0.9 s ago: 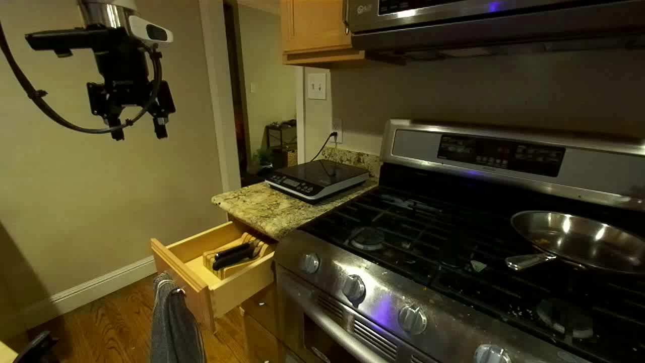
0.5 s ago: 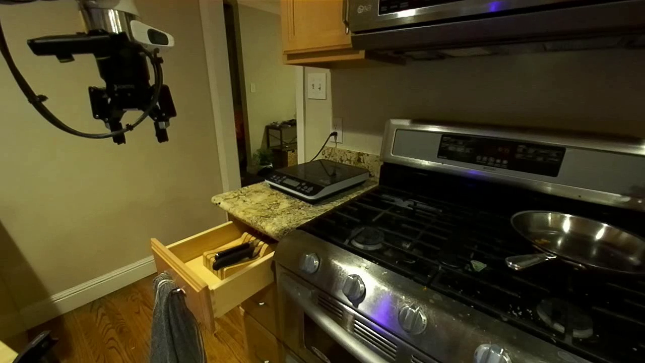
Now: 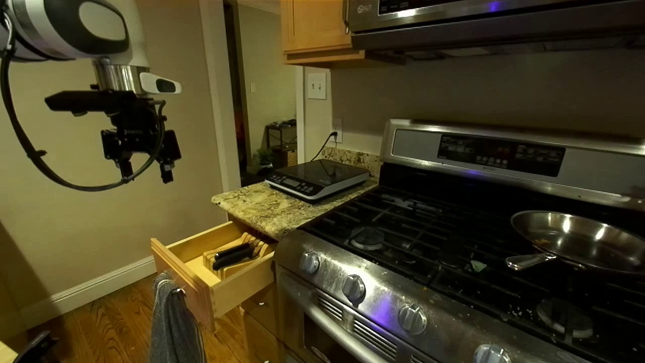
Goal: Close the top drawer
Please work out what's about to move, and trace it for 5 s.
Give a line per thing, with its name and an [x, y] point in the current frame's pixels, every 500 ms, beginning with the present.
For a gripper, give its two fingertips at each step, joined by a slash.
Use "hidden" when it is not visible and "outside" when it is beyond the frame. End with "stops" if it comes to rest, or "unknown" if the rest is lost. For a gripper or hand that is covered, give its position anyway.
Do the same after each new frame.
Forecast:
wooden drawer: [218, 268] [218, 268] [218, 268] [218, 268] [218, 268] [218, 268] [218, 268] [218, 268] [224, 265] [235, 261] [246, 256]
gray towel: [175, 327] [175, 327] [175, 327] [175, 327] [175, 327] [175, 327] [175, 327] [175, 327] [183, 325] [194, 321] [206, 317]
wooden knife block with black knives: [236, 255] [236, 255] [236, 255] [236, 255] [236, 255] [236, 255] [236, 255] [236, 255] [242, 252] [252, 248] [262, 243]
robot gripper: [128, 181]/[168, 181] [122, 199]/[163, 199] [129, 222]/[159, 224] [137, 245]/[155, 249] [140, 258]/[156, 262] [141, 260]/[157, 264] [141, 262]/[155, 269] [153, 266]/[165, 276] [165, 261]/[176, 272] [176, 251]/[187, 261] [187, 239]/[198, 247]

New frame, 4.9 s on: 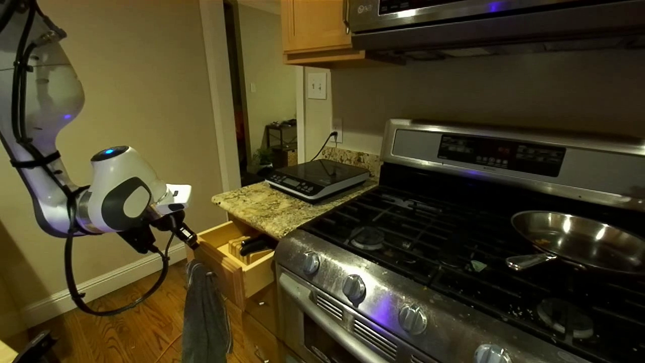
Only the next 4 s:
wooden drawer: [245, 256] [252, 252] [261, 249] [273, 243] [276, 241] [277, 241] stops
gray towel: [205, 318] [213, 315] [222, 312] [235, 307] [238, 306] [241, 305] [245, 302] stops
wooden knife block with black knives: [261, 243] [268, 240] [275, 236] hidden hidden hidden hidden hidden hidden
robot gripper: [185, 239]/[197, 247] [194, 240]/[205, 248] [205, 241]/[217, 250] [222, 238]/[234, 247] [227, 236]/[239, 245] [229, 236]/[241, 245] [233, 234]/[245, 243] [235, 234]/[247, 242] [220, 241]/[232, 249]

